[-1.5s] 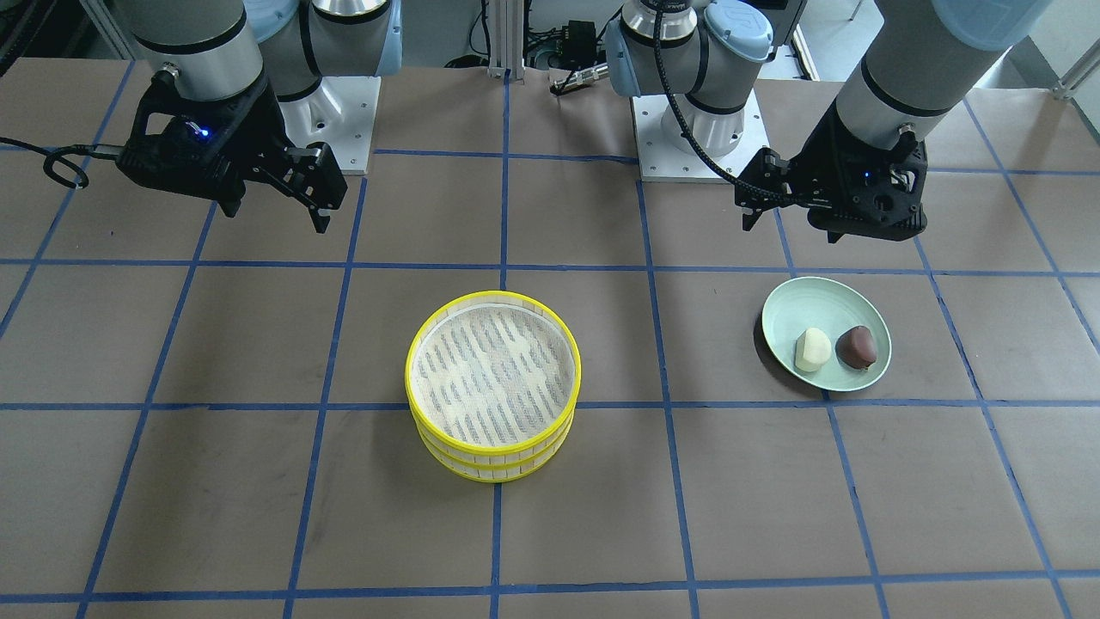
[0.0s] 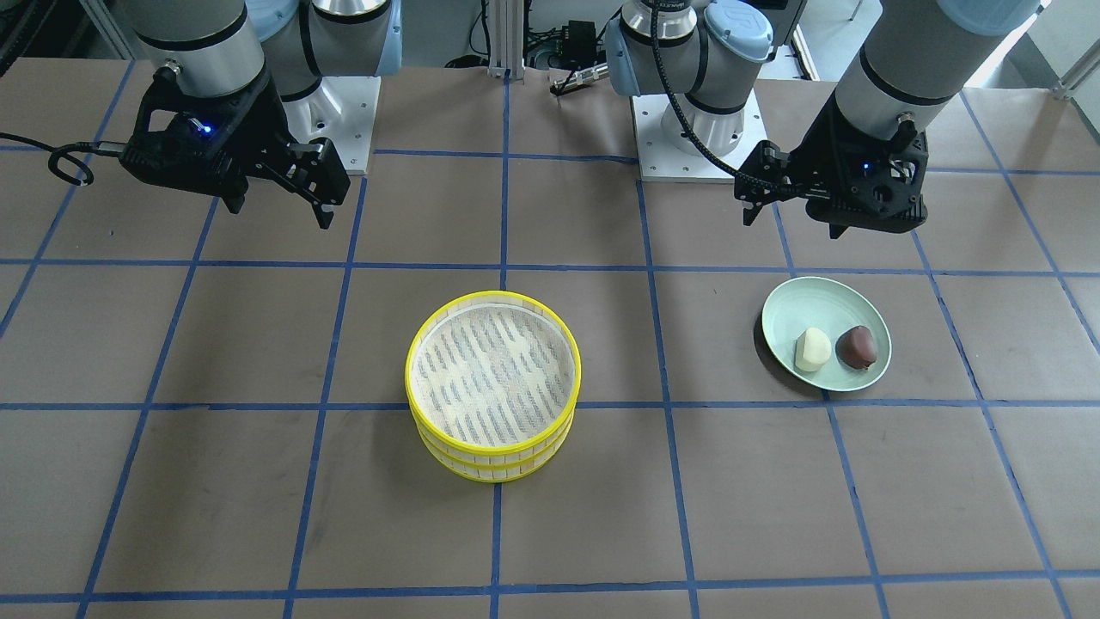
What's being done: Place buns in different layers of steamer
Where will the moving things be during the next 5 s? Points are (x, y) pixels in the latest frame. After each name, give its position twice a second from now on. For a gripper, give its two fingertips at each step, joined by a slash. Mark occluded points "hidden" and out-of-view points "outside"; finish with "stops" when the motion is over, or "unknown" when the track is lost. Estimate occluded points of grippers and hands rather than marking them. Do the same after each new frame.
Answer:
robot's left gripper: (828, 233)/(749, 221) (829, 259)/(755, 244) (852, 292)/(782, 279) (861, 322)/(798, 308) (855, 347)/(801, 333) (850, 359)/(799, 344) (847, 362)/(796, 347) (845, 363)/(795, 348) (839, 363)/(794, 349) (821, 358)/(809, 354) (826, 346)/(818, 344)
robot's right gripper: (324, 224)/(243, 209) (325, 224)/(244, 209) (325, 225)/(244, 210) (325, 225)/(244, 210) (326, 226)/(245, 211) (326, 226)/(245, 211) (330, 249)/(251, 233) (364, 308)/(289, 289) (361, 311)/(285, 293) (342, 271)/(265, 252) (341, 262)/(264, 245)

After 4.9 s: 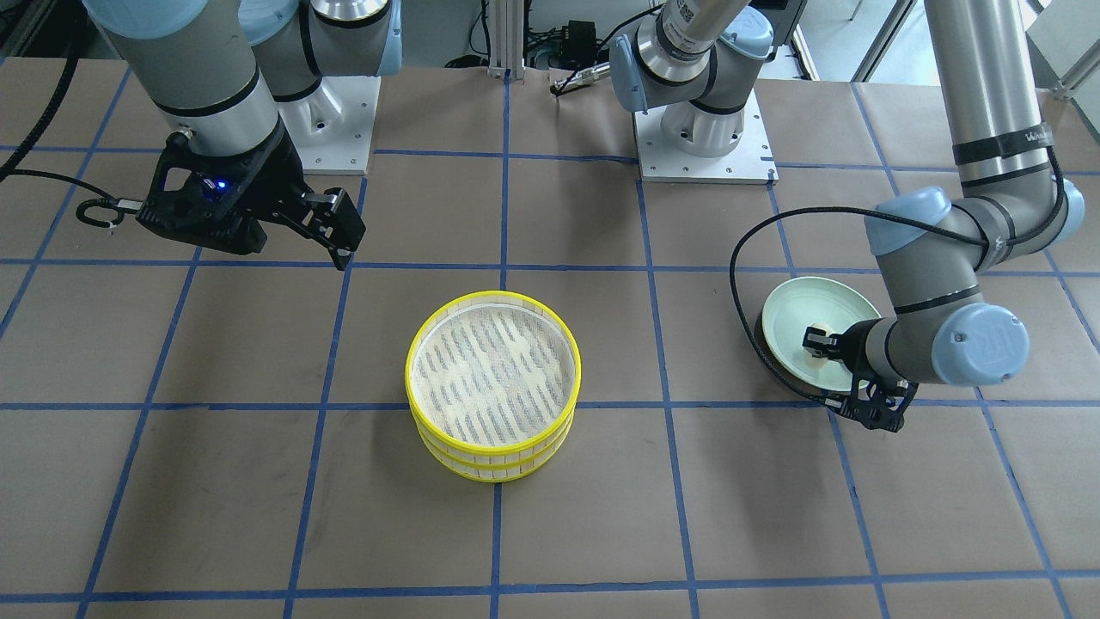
yellow-rimmed steamer layer: (493, 378) (493, 378) (493, 378) (493, 378) (493, 378) (493, 378) (493, 378) (490, 368) (486, 357) (437, 318) (351, 256)
white bun: (815, 349) hidden hidden hidden (763, 330) hidden hidden hidden (648, 289) (622, 303) (574, 329)
robot's left gripper: (824, 352)/(817, 350) (819, 333)/(814, 331) (798, 329)/(793, 328) (784, 329)/(779, 328) (772, 327)/(767, 326) (747, 323)/(742, 321) (705, 302)/(699, 301) (694, 294)/(689, 293) (676, 290)/(671, 289) (624, 283)/(619, 282) (578, 325)/(572, 323)
robot's right gripper: (342, 263)/(265, 246) (341, 263)/(264, 247) (343, 265)/(266, 248) (352, 285)/(277, 267) (393, 346)/(324, 330) (429, 376)/(367, 361) (429, 375)/(377, 363) (417, 367)/(409, 366) (414, 355)/(408, 353) (368, 303)/(361, 302) (259, 242)/(251, 241)

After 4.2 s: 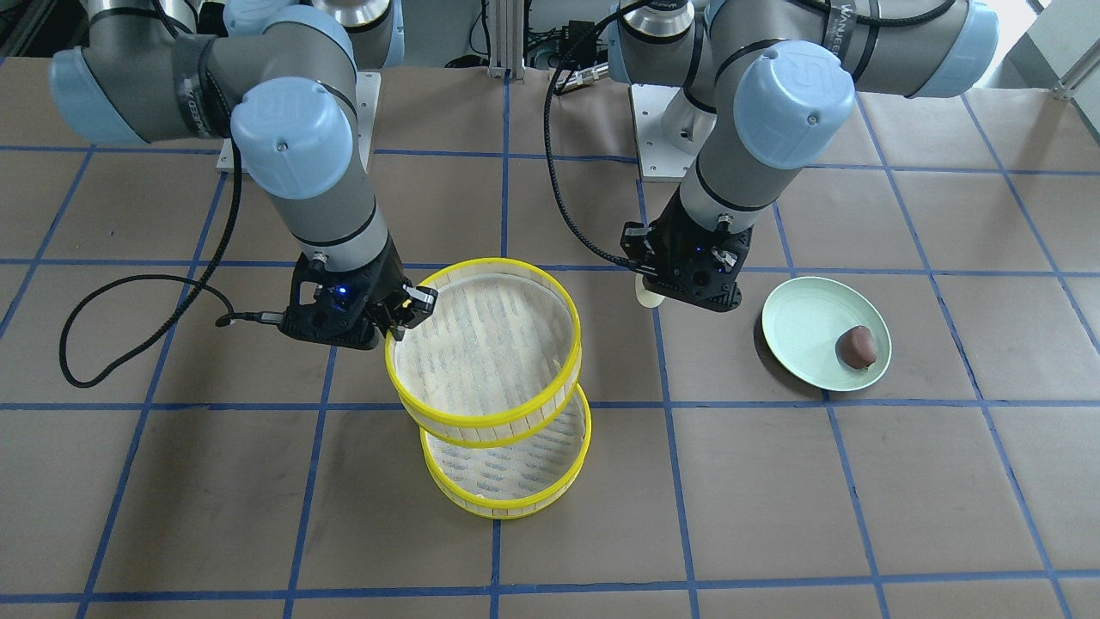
yellow-rimmed steamer layer: (485, 352) (396, 289) (335, 240) (300, 204) (293, 193) (295, 189) (294, 195) (290, 208) (329, 253) (404, 324) (462, 368)
white bun: (648, 289) (600, 314) (555, 351) (515, 400) (499, 416) (492, 422) (501, 430) (526, 440) (538, 445) (538, 445) hidden
robot's left gripper: (658, 288)/(653, 286) (600, 295)/(595, 293) (557, 350)/(552, 349) (518, 407)/(513, 405) (514, 420)/(504, 417) (541, 419)/(484, 404) (543, 418)/(484, 402) (567, 404)/(501, 386) (642, 373)/(572, 353) (753, 341)/(682, 322) (846, 337)/(778, 324)
robot's right gripper: (401, 334)/(394, 333) (320, 275)/(313, 274) (221, 213)/(214, 213) (197, 184)/(189, 184) (201, 172)/(193, 171) (201, 171)/(193, 171) (201, 173)/(194, 173) (200, 179)/(192, 178) (209, 226)/(201, 225) (305, 300)/(297, 298) (371, 347)/(364, 346)

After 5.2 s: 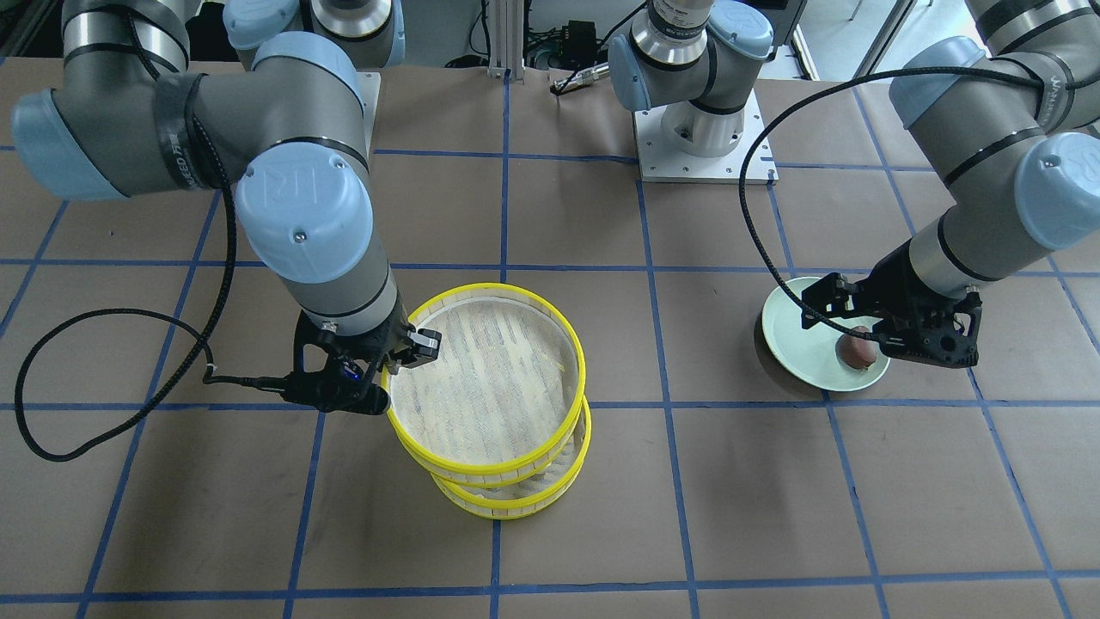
yellow-rimmed steamer layer: (486, 385) (498, 392) (507, 398) (506, 402) stops
brown bun: (858, 347) (858, 347) (858, 347) (858, 347) (858, 347) (857, 347) (854, 347) (848, 345) (839, 342) (827, 339) (753, 336)
robot's left gripper: (870, 334)/(805, 323) (884, 326)/(825, 319) (881, 339)/(827, 332) (882, 349)/(829, 343) (881, 350)/(830, 343) (873, 350)/(832, 345) (878, 348)/(837, 343) (860, 346)/(846, 344) (857, 343)/(851, 342) (835, 339)/(830, 338) (779, 336)/(774, 334)
robot's right gripper: (391, 361)/(384, 360) (412, 378)/(405, 377) (416, 382)/(409, 381) (418, 390)/(412, 389) (420, 394)/(414, 393) (419, 397)/(412, 396) (419, 397)/(412, 396) (420, 398)/(412, 397) (434, 405)/(400, 400) (438, 389)/(363, 379) (357, 297)/(275, 282)

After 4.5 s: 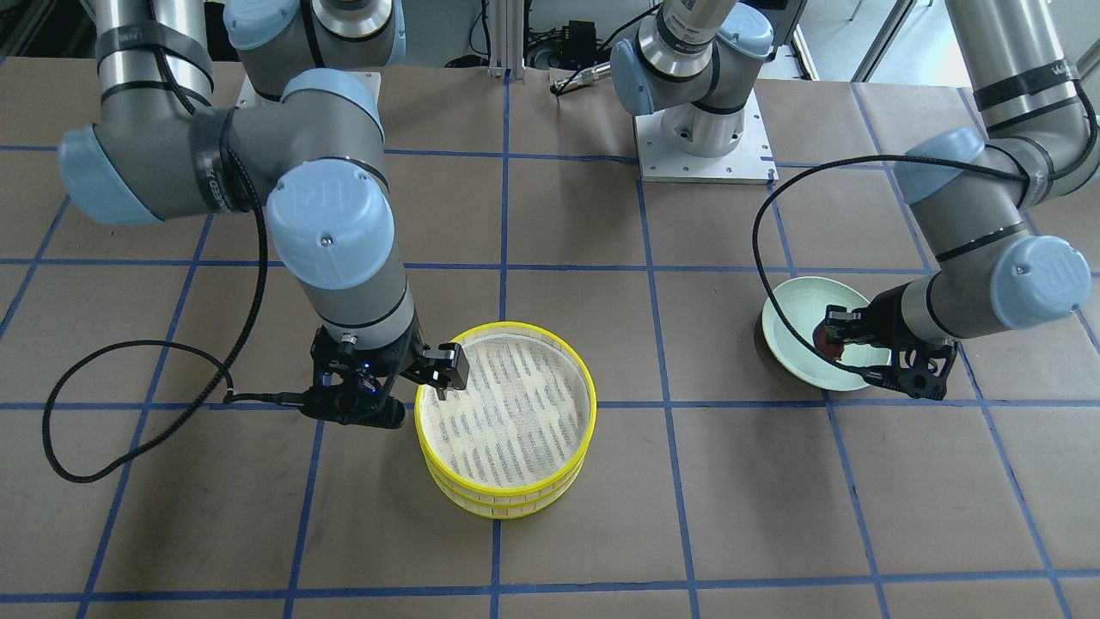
brown bun: (830, 339) (756, 336) (682, 334) (608, 332) (568, 362) (528, 392) (518, 410) (536, 419) (554, 428) (562, 432) (562, 432)
robot's left gripper: (837, 339)/(832, 338) (782, 336)/(777, 334) (686, 319)/(681, 318) (614, 329)/(609, 328) (546, 359)/(541, 357) (513, 393)/(507, 392) (530, 401)/(481, 391) (531, 382)/(467, 369) (589, 344)/(516, 328) (673, 309)/(598, 289) (785, 287)/(708, 270)
robot's right gripper: (439, 390)/(365, 381) (361, 302)/(279, 287) (319, 207)/(239, 193) (320, 198)/(240, 186) stops

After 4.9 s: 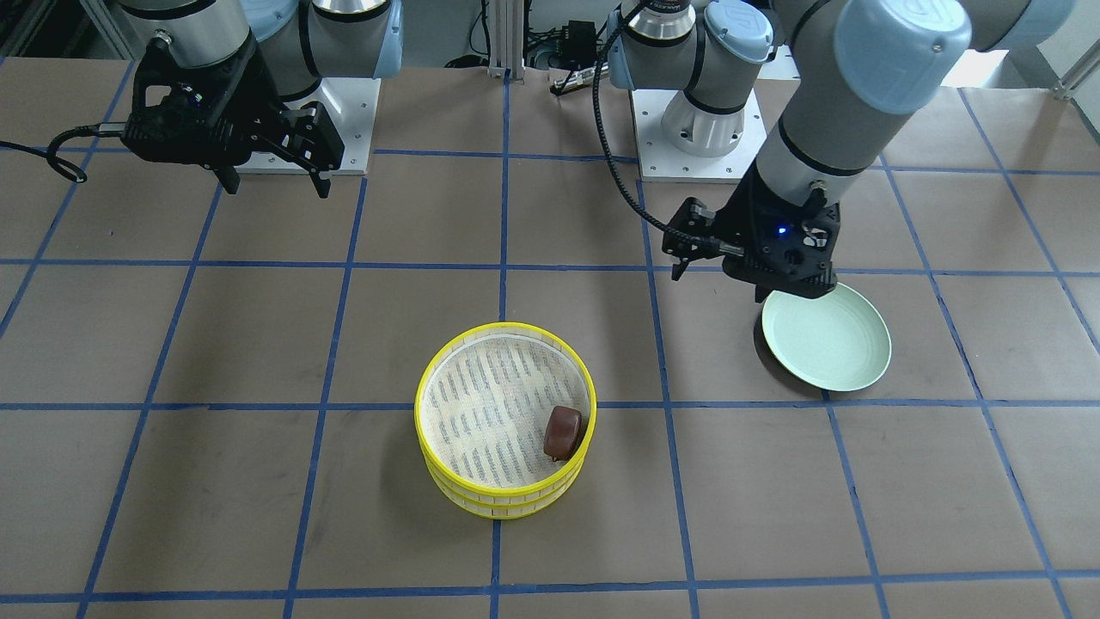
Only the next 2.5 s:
robot's left gripper: (754, 296)/(678, 276) (822, 248)/(745, 237) (819, 229)/(744, 226) stops

